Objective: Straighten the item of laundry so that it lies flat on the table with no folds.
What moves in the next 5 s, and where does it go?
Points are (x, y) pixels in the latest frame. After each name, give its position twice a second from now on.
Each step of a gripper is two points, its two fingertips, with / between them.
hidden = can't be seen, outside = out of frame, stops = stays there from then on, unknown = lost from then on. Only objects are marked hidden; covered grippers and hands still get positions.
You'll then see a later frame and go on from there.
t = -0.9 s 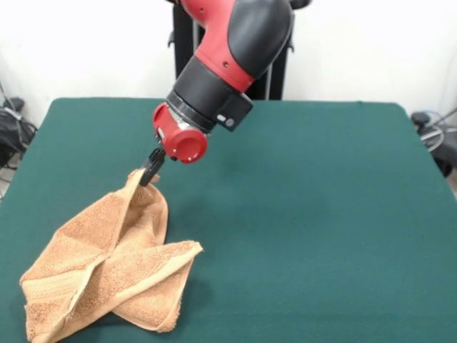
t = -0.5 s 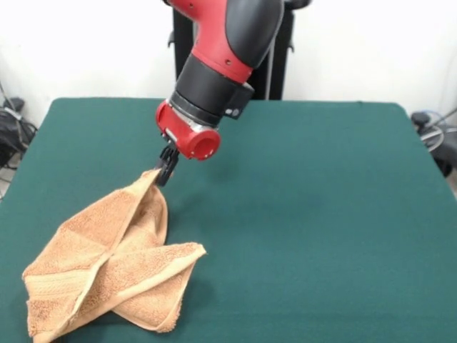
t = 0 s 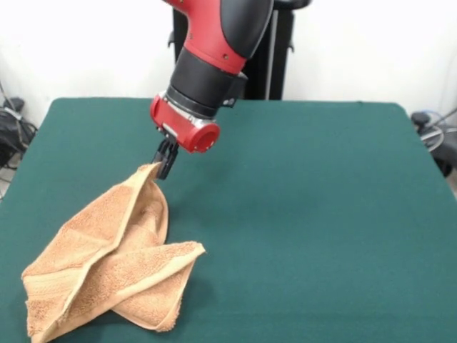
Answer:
orange towel: (114, 258) (116, 249) (122, 244) (127, 241) (135, 239) (151, 227) (157, 219) (153, 219) (152, 218) (146, 216) (144, 217)
black robot gripper: (154, 174)/(161, 179) (145, 153)/(154, 157) (150, 147)/(158, 151) (159, 144)/(168, 149) (181, 147)/(189, 152) (212, 143)/(217, 147) (220, 139)/(225, 144) (210, 138)/(215, 142) (203, 134)/(206, 138) (189, 127)/(191, 131) (186, 130)/(187, 134)

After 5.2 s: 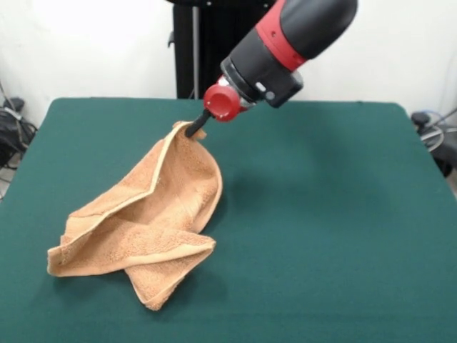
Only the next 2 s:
orange towel: (144, 218) (144, 222) (144, 227) (142, 232) (141, 234)
black robot gripper: (186, 132)/(187, 136) (182, 142)/(184, 146) (175, 155)/(177, 159) (165, 169)/(168, 174) (161, 179)/(164, 184)

